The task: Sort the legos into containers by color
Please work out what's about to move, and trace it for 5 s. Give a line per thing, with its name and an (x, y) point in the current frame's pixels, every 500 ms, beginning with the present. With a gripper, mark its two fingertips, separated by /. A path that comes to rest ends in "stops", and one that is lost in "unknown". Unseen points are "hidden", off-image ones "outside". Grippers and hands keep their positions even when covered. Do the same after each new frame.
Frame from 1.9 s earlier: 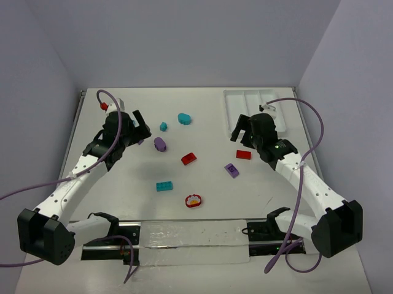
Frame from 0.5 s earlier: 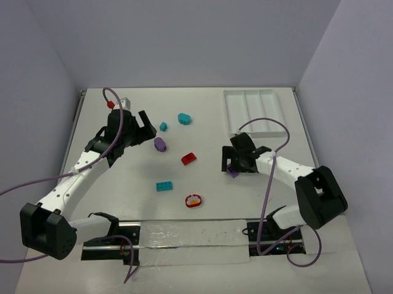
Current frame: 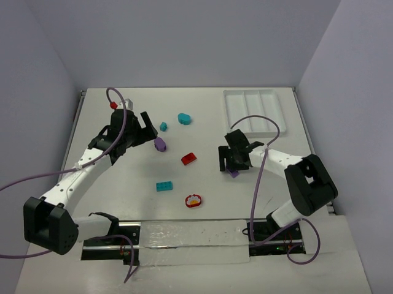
purple rectangular lego brick: (232, 170) (229, 170) (226, 144) (239, 135) (248, 129) (249, 130) (250, 125) (248, 119) (254, 109) (256, 102) (255, 100)
robot's right gripper: (221, 170)/(236, 169) (225, 169)/(231, 168) (222, 138)/(229, 138) (239, 128)/(246, 130) (246, 126)/(252, 128) (247, 127)/(253, 129) (248, 121)/(254, 124) (246, 115)/(252, 118) (254, 103)/(259, 107) (254, 100)/(260, 103) (254, 96)/(259, 99)

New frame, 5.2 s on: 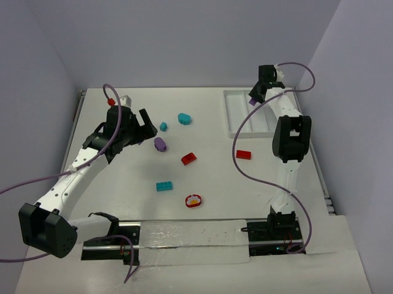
purple rectangular lego brick: (255, 99) (253, 108) hidden hidden (253, 108) stops
red lego brick: (189, 159) (189, 159) (189, 159) (189, 159) (188, 158) (186, 158) (183, 158) (195, 151) (252, 115) (274, 104) (272, 102)
robot's right gripper: (253, 97)/(258, 101) (249, 95)/(261, 103) (202, 103)/(219, 104) (187, 157)/(205, 157) (178, 155)/(194, 160) (174, 151)/(190, 156) (176, 157)/(189, 158) (183, 155)/(190, 155) (251, 107)/(257, 111) (277, 102)/(282, 107) (271, 98)/(275, 102)

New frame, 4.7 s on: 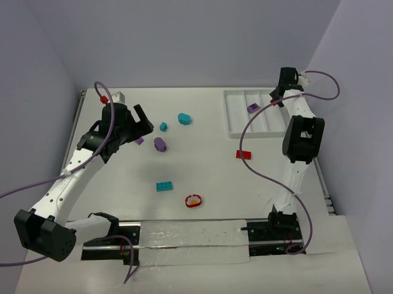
red lego brick: (243, 154) (243, 154) (243, 154) (243, 154) (243, 154) hidden (232, 152) (232, 152) (231, 152) (231, 149) (250, 131)
robot's right gripper: (275, 98)/(279, 103) (267, 96)/(273, 103) (263, 96)/(273, 106) (242, 125)/(258, 133) (236, 151)/(254, 158) (224, 153)/(241, 158) (217, 156)/(235, 157) (223, 151)/(242, 150) (220, 154)/(238, 154) (226, 153)/(233, 153) (244, 130)/(250, 132)

